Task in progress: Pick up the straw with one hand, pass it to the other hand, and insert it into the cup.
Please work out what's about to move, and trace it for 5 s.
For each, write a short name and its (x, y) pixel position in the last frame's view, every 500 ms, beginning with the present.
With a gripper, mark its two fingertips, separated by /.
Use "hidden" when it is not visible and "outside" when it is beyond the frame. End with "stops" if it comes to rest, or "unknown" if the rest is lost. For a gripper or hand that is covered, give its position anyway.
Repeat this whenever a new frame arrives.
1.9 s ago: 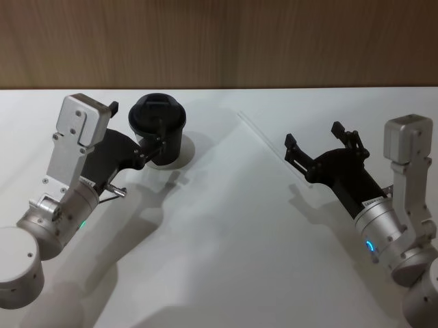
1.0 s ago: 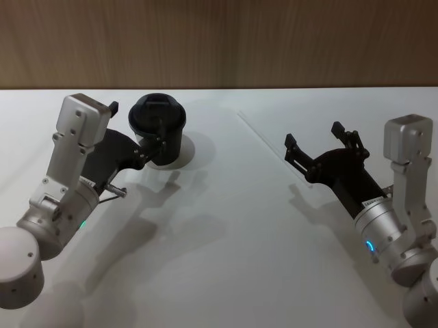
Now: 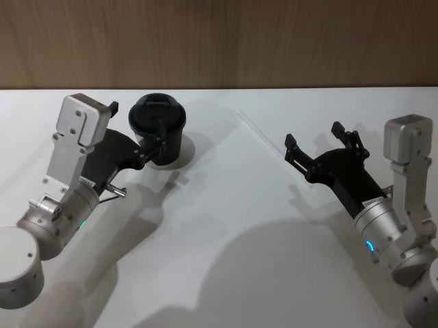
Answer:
robot's right gripper: (290, 138)/(336, 126) (288, 144)/(332, 128) (288, 152)/(329, 132) (290, 150)/(329, 129) (287, 155)/(324, 133) (286, 163)/(321, 140) (285, 171)/(318, 149) (286, 173)/(318, 152) (284, 176)/(315, 155) (285, 177)/(312, 158) (290, 175)/(303, 166)

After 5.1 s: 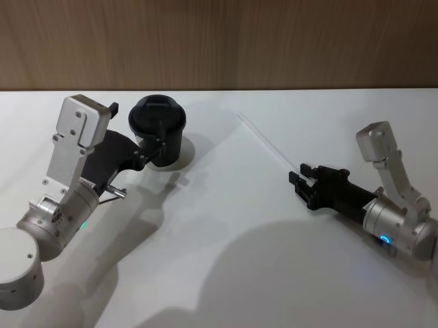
translucent white straw: (275, 150) (272, 155) (268, 154) (276, 123) (283, 73) (275, 44) (249, 31) (229, 30) (227, 30) (230, 33) (232, 35)
robot's left gripper: (116, 105)/(162, 129) (116, 105)/(162, 129) (116, 105)/(162, 129) (116, 105)/(162, 129) (116, 105)/(162, 129) (116, 105)/(162, 129) (116, 105)/(162, 128) (132, 91)/(177, 115) (148, 74)/(195, 96) (148, 60)/(194, 74) (167, 50)/(206, 58)
robot's right gripper: (291, 176)/(301, 169) (292, 180)/(297, 176) (294, 177)/(297, 175) (302, 147)/(303, 147) (312, 105)/(314, 104) (307, 79)/(308, 78) (276, 61)/(277, 59) (251, 59)/(252, 58) (253, 59)/(254, 58) (258, 64)/(260, 63) (260, 65)/(261, 64)

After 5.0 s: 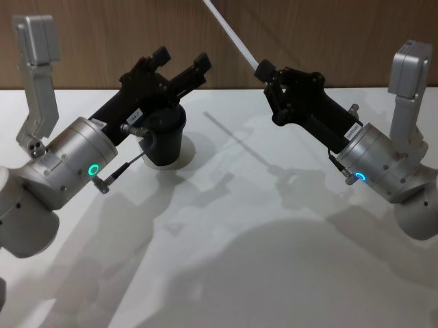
translucent white straw: (232, 35) (232, 35) (232, 35) (232, 35) (232, 35) (232, 35) (230, 35) (221, 35) (213, 36) (204, 36) (180, 29)
robot's left gripper: (167, 50)/(206, 58) (187, 41)/(220, 43) (202, 32)/(231, 31) (214, 26)/(241, 23) (220, 21)/(248, 17) (229, 16)/(247, 14) (233, 19)/(239, 18) (236, 21)/(237, 21) (230, 27)/(231, 27) (212, 28)/(213, 29) (187, 21)/(189, 22)
robot's right gripper: (260, 65)/(261, 64) (260, 66)/(261, 65) (260, 66)/(262, 65) (260, 66)/(262, 65) (260, 66)/(261, 65) (260, 66)/(261, 65) (260, 66)/(261, 65) (254, 68)/(264, 60) (244, 73)/(270, 53) (240, 78)/(276, 50) (240, 78)/(276, 50)

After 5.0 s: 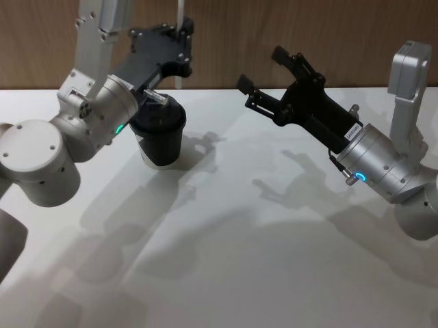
translucent white straw: (180, 29) (164, 26) (162, 29) (151, 34) (132, 42) (127, 47) (131, 51) (136, 54) (141, 52) (142, 53) (144, 56)
robot's left gripper: (187, 21)/(189, 22) (170, 21)/(172, 22) (169, 24)/(171, 25) (160, 29)/(162, 30) (137, 37)/(139, 38) (133, 44)/(135, 45) (142, 50)/(144, 51) (146, 50)/(148, 50) (151, 48)/(153, 49) stops

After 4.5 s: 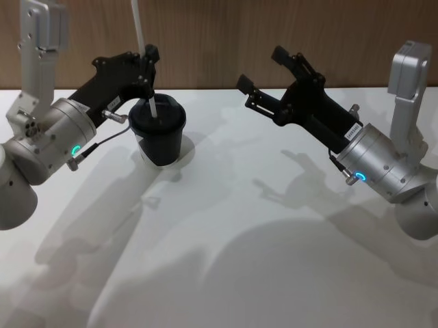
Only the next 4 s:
translucent white straw: (142, 53) (144, 56) (145, 59) (146, 65) (146, 82) (146, 99) (146, 105) stops
robot's left gripper: (152, 49)/(154, 49) (151, 51)/(152, 51) (154, 54)/(156, 55) (156, 58)/(158, 59) (160, 65)/(162, 66) (149, 72)/(168, 78) (136, 88)/(173, 103) (127, 101)/(169, 120) (118, 107)/(161, 128)

